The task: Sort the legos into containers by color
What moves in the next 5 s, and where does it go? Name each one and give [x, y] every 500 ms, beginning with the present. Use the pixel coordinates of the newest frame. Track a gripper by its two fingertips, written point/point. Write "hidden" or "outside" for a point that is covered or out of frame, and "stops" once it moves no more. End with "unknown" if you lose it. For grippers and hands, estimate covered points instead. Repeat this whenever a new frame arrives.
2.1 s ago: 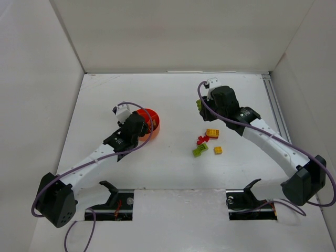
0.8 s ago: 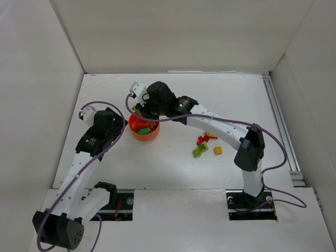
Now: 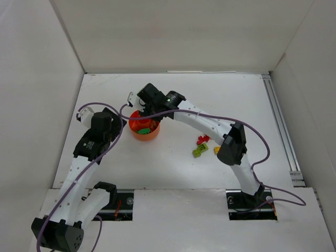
robot's left gripper: [109, 135]/[122, 120] [110, 136]/[123, 120] [111, 135]/[123, 120] [111, 135]/[123, 120] [111, 135]/[124, 120] [112, 134]/[125, 120] [156, 130]/[175, 132] [186, 144]/[198, 158] [192, 147]/[201, 159] [196, 150]/[201, 158] [192, 141]/[196, 145]
robot's right gripper: [155, 117]/[156, 113] [150, 117]/[152, 113] [143, 119]/[145, 115] [143, 120]/[145, 116] [142, 123]/[147, 115] [144, 115]/[150, 106] [200, 108]/[216, 103] [239, 114]/[258, 115] [238, 117]/[257, 118] stops

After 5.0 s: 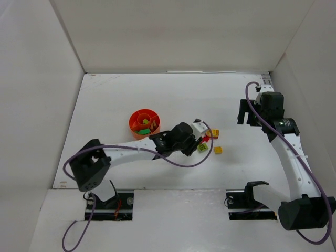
robot's left gripper: [192, 144]/[196, 147] [151, 113]/[156, 114] [139, 115]/[144, 114] [140, 117]/[145, 117] [138, 119]/[148, 119] [128, 112]/[147, 106] [117, 126]/[134, 114] [116, 127]/[132, 114] [116, 128]/[131, 115] [113, 132]/[127, 117] [113, 133]/[128, 119]
robot's right gripper: [239, 117]/[257, 117] [236, 116]/[253, 116] [236, 116]/[253, 116] [235, 117]/[252, 117] [234, 118]/[251, 117] [204, 137]/[219, 132] [194, 148]/[208, 144] [200, 148]/[208, 145] [182, 139]/[190, 134] [143, 119]/[149, 113] [137, 119]/[143, 113]

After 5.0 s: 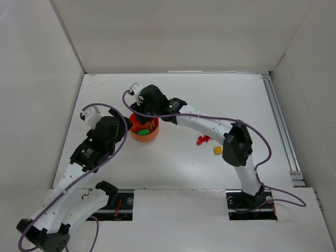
robot's left gripper: [113, 133]/[128, 119] [113, 134]/[128, 120] [113, 134]/[128, 120] [128, 127]/[145, 118] [154, 124]/[172, 121] [153, 123]/[172, 121] [147, 123]/[166, 119] [120, 128]/[136, 115] [120, 133]/[136, 121] [122, 133]/[138, 121] [126, 130]/[143, 120]
robot's right gripper: [137, 119]/[143, 113] [138, 121]/[146, 113] [140, 121]/[151, 111] [192, 113]/[207, 108] [216, 147]/[228, 147] [216, 151]/[222, 150] [208, 148]/[214, 146] [158, 112]/[162, 108] [148, 113]/[153, 111] [146, 115]/[155, 112] [149, 113]/[159, 109]

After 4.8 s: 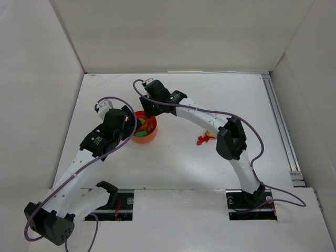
large yellow lego brick: [213, 133] [213, 133] [213, 133] [213, 133] [203, 124] [193, 119] [190, 122] [190, 122] [170, 111] [154, 108] [148, 112]
red rectangular lego brick: [212, 135] [212, 135] [212, 135] [212, 135] [199, 126] [188, 120] [186, 124] [180, 128] hidden hidden [115, 127]
robot's left gripper: [123, 133]/[139, 121] [136, 127]/[154, 120] [144, 127]/[162, 122] [144, 127]/[162, 122] [152, 125]/[169, 123] [181, 127]/[193, 143] [179, 117]/[190, 130] [180, 125]/[184, 130] [159, 126]/[165, 127] [124, 128]/[129, 125] [118, 129]/[122, 126]
robot's right gripper: [146, 115]/[154, 111] [181, 100]/[195, 97] [205, 134]/[220, 133] [207, 132]/[219, 132] [202, 125]/[213, 125] [190, 119]/[194, 120] [188, 122]/[190, 124] [188, 122]/[189, 123] [182, 112]/[186, 113] [148, 107]/[157, 103] [142, 113]/[150, 112]

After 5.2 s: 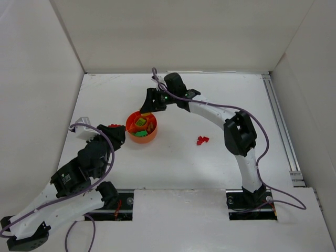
large yellow lego brick: [146, 112] [147, 115] [149, 120] [177, 131] [195, 137] [197, 137] [197, 138] [195, 136] [194, 132] [160, 99] [147, 104]
red rectangular lego brick: [114, 127] [114, 127] [115, 127] [117, 126] [118, 126] [121, 126] [126, 128] [126, 128] [127, 128] [124, 128] [123, 128]
robot's left gripper: [118, 129]/[123, 126] [118, 129]/[123, 126] [119, 129]/[124, 126] [121, 128]/[126, 126] [122, 128]/[127, 126] [124, 128]/[129, 126] [129, 130]/[134, 128] [129, 130]/[134, 128] [129, 130]/[134, 128] [127, 130]/[132, 128] [126, 131]/[131, 129]
robot's right gripper: [140, 112]/[147, 112] [142, 115]/[148, 115] [140, 115]/[149, 116] [143, 117]/[151, 117] [173, 106]/[184, 102] [195, 134]/[207, 133] [191, 137]/[203, 138] [191, 135]/[201, 136] [192, 130]/[198, 130] [157, 100]/[161, 97] [144, 107]/[148, 104]

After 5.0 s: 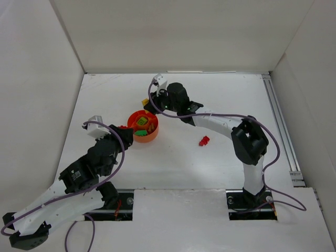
large yellow lego brick: [146, 104] [147, 106] [147, 107] [148, 107] [149, 108] [149, 110] hidden [146, 117] stops
robot's left gripper: [126, 131]/[131, 129] [125, 131]/[130, 129] [125, 131]/[130, 128] [124, 131]/[129, 129] [124, 131]/[129, 129] [124, 131]/[129, 129] [124, 131]/[129, 129] [129, 130]/[135, 127] [122, 117]/[126, 113] [128, 117]/[133, 114] [128, 118]/[133, 115]
robot's right gripper: [144, 107]/[148, 104] [144, 109]/[148, 106] [144, 110]/[148, 107] [147, 110]/[152, 107] [147, 110]/[151, 107] [146, 113]/[151, 110] [145, 114]/[152, 110] [151, 99]/[159, 94] [174, 100]/[183, 96] [185, 105]/[195, 101] [191, 104]/[202, 101]

